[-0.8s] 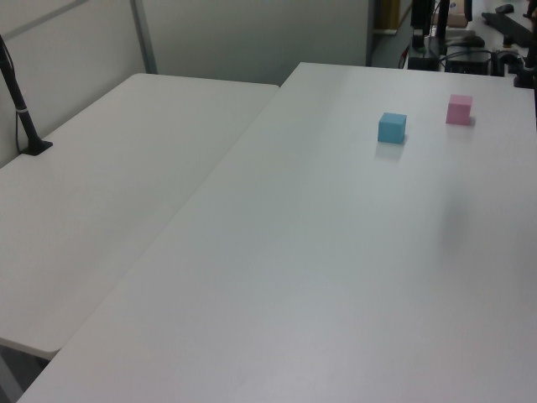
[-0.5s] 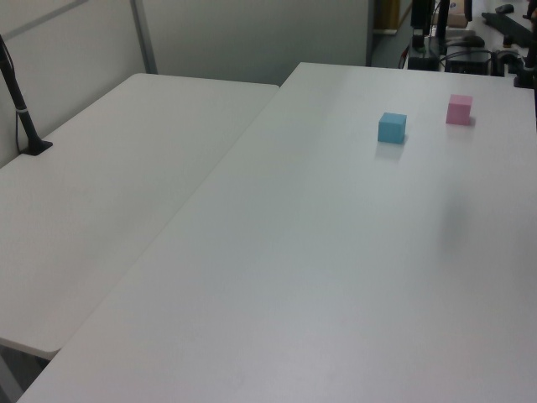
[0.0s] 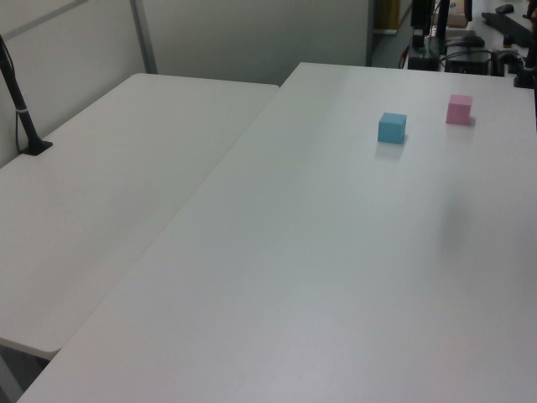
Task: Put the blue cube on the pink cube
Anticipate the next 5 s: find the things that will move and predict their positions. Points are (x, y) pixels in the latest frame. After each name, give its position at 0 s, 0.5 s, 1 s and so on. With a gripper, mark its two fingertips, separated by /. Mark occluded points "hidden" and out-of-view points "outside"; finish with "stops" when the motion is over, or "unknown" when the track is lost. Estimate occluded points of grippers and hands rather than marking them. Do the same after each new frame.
blue cube: (392, 128) (392, 128) (392, 128) (392, 128) (392, 128) (392, 128) (392, 128) (391, 121) (412, 98) (451, 79) (466, 79)
gripper: (425, 35)/(419, 47) (425, 35)/(419, 47) (429, 32)/(422, 43) (423, 22)/(422, 34) (402, 57)/(396, 71) (396, 95)/(390, 111) (401, 115)/(395, 131) (399, 123)/(395, 134) (414, 98)/(409, 107) (460, 71)/(458, 79) (477, 76)/(475, 86)

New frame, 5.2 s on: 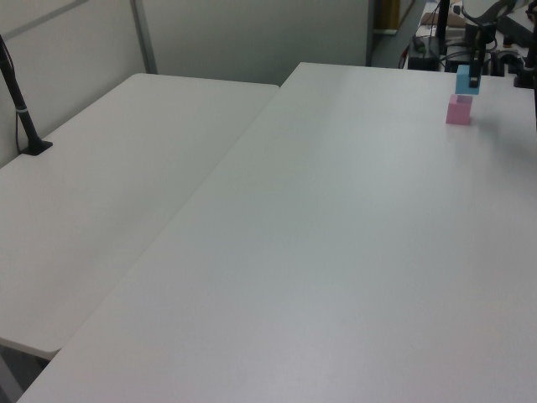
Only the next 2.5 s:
blue cube: (468, 80) (467, 85) (460, 87) stops
gripper: (476, 77)/(474, 86) (475, 82)/(473, 91) (468, 84)/(464, 95) (469, 77)/(463, 93) (472, 61)/(459, 75) (455, 47)/(433, 60)

